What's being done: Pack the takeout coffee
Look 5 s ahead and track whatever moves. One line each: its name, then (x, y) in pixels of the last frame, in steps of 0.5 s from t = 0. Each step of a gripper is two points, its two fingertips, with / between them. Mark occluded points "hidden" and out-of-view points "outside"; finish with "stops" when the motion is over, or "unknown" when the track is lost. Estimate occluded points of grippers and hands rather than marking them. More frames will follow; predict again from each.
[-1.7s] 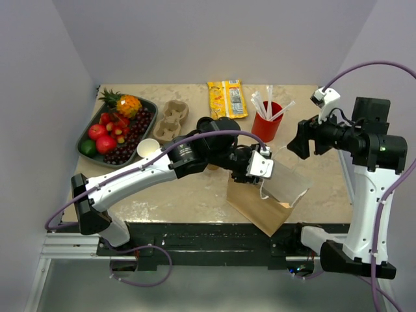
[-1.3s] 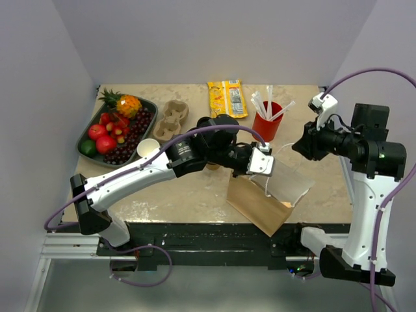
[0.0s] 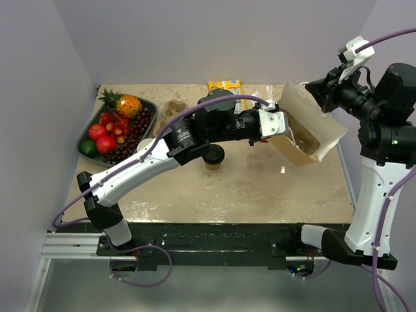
brown paper bag: (306, 125) (293, 129) (285, 137) (280, 149) (277, 159) (272, 154) (268, 150) stops
robot's left gripper: (286, 124)/(286, 124) (287, 122)/(287, 122) (287, 131)/(287, 131) (281, 126)/(281, 126) (281, 136)/(281, 136) (278, 129)/(283, 145) (240, 108)/(250, 132) (207, 118)/(211, 140) (218, 125)/(211, 144) (218, 135)/(209, 152) (219, 141)/(210, 156)
robot's right gripper: (308, 84)/(308, 84) (301, 91)/(301, 91) (303, 82)/(304, 82) (304, 78)/(305, 78) (294, 104)/(294, 104) (289, 104)/(302, 99) (290, 101)/(309, 92) (290, 96)/(305, 91) (287, 87)/(298, 79) (286, 89)/(297, 83) (285, 90)/(296, 83)

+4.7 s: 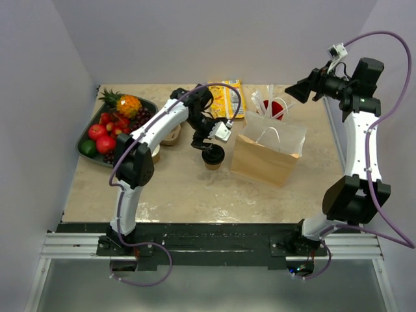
robot's left gripper: (219, 138)/(210, 153) (219, 143)/(209, 158) (221, 141)/(211, 157) (221, 143)/(211, 158) (220, 146)/(211, 160) (220, 146)/(211, 160) (220, 146)/(211, 160) (220, 146)/(211, 160) (219, 148)/(210, 161) (216, 147)/(208, 161) (208, 146)/(203, 162)
robot's right gripper: (286, 90)/(297, 83) (284, 91)/(295, 84) (284, 90)/(293, 84) (283, 90)/(292, 85) (283, 90)/(292, 84) (284, 90)/(292, 84) (283, 90)/(292, 84) (283, 90)/(292, 84) (283, 89)/(292, 84) (284, 92)/(295, 85) (283, 103)/(292, 92)

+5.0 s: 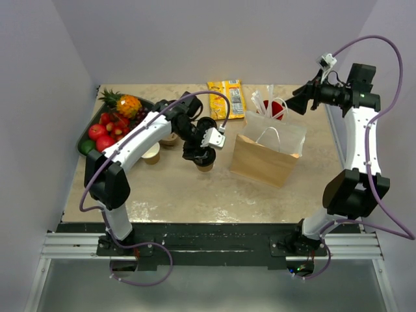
brown paper bag: (268, 150) (268, 150) (268, 150) (265, 156) (256, 175) (258, 167) (258, 167) (259, 166) (260, 165) stops
coffee cup with black lid: (205, 159) (212, 151) (216, 144) (212, 135) (211, 125) (226, 147) (242, 162) (247, 161) (252, 161) (255, 158) (255, 156)
robot's left gripper: (208, 146)/(203, 162) (211, 137)/(209, 155) (215, 130)/(215, 150) (202, 113)/(206, 134) (197, 112)/(205, 135) (216, 133)/(218, 159) (237, 149)/(234, 173) (244, 151)/(246, 173) (244, 143)/(250, 163) (240, 142)/(250, 159) (240, 143)/(252, 157)
robot's right gripper: (283, 103)/(292, 93) (279, 98)/(290, 84) (276, 100)/(283, 94) (265, 120)/(265, 119) (256, 156)/(256, 156) (256, 136)/(256, 136) (256, 135)/(256, 135) (257, 135)/(257, 135) (257, 134)/(257, 134) stops

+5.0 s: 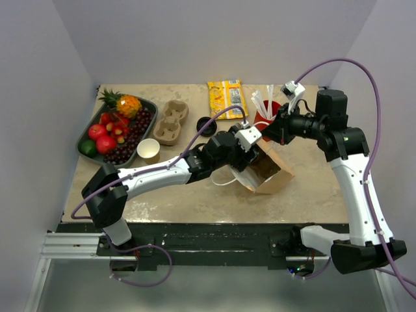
brown paper bag: (261, 163) (263, 161) (263, 161) (264, 160) (266, 158) (268, 156) (268, 155) stops
coffee cup with black lid: (255, 156) (258, 153) (259, 153) (261, 153) (264, 154) (266, 154) (267, 154) stops
robot's left gripper: (240, 142)/(252, 157) (246, 136)/(257, 151) (247, 137)/(258, 152) (252, 137)/(263, 151) (250, 137)/(261, 152) (250, 139)/(262, 153) (252, 138)/(263, 152) (253, 138)/(266, 150) (256, 138)/(269, 149) (257, 139)/(270, 151) (255, 138)/(271, 153)
robot's right gripper: (259, 133)/(260, 133) (262, 131)/(262, 130) (264, 131)/(264, 131) (267, 132)/(268, 131) (268, 131)/(268, 131) (262, 136)/(262, 136) (259, 141)/(259, 141) (258, 139)/(258, 138) stops

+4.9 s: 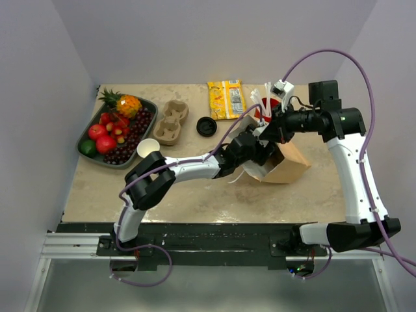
brown paper bag: (270, 153) (268, 154) (263, 156) (267, 159) (272, 160) (276, 160) (274, 159) (280, 154) (285, 150) stops
coffee cup with black lid: (270, 152) (268, 154) (262, 156) (262, 155) (265, 154) (268, 153) (266, 153) (271, 151) (276, 148) stops
robot's left gripper: (256, 138)/(270, 151) (253, 139)/(268, 155) (248, 140)/(262, 158) (250, 141)/(262, 161) (258, 135)/(268, 156) (267, 128)/(277, 151) (272, 131)/(278, 145) (272, 113)/(280, 134) (262, 102)/(272, 123) (234, 86)/(248, 104) (210, 87)/(225, 104)
robot's right gripper: (259, 137)/(259, 137) (259, 138)/(259, 137) (259, 138)/(259, 138) (270, 129)/(271, 129) (280, 125)/(280, 125) (286, 124)/(287, 124) (287, 123)/(288, 123) (298, 119)/(298, 119) (290, 115)/(304, 113) (293, 90)/(306, 89) (289, 95)/(298, 97)

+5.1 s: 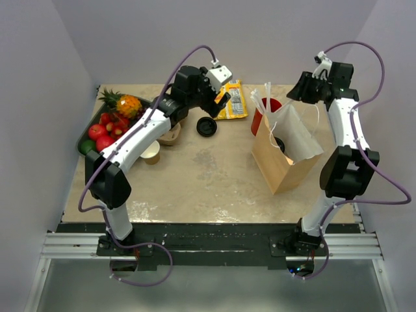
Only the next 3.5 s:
white wrapped straw: (276, 112) (276, 112) (275, 112) (277, 101) (289, 89) (306, 86) hidden hidden
robot's left gripper: (210, 89)/(225, 105) (209, 87)/(223, 104) (208, 87)/(223, 104) (207, 87)/(222, 104) (204, 91)/(218, 108) (190, 92)/(206, 111) (183, 96)/(201, 116) (162, 80)/(185, 98)
robot's right gripper: (288, 95)/(295, 97) (286, 96)/(294, 98) (287, 99)/(292, 100) (291, 91)/(291, 91) (308, 61)/(309, 60) (326, 92)/(326, 91) (302, 120)/(330, 110) (315, 67)/(348, 58)

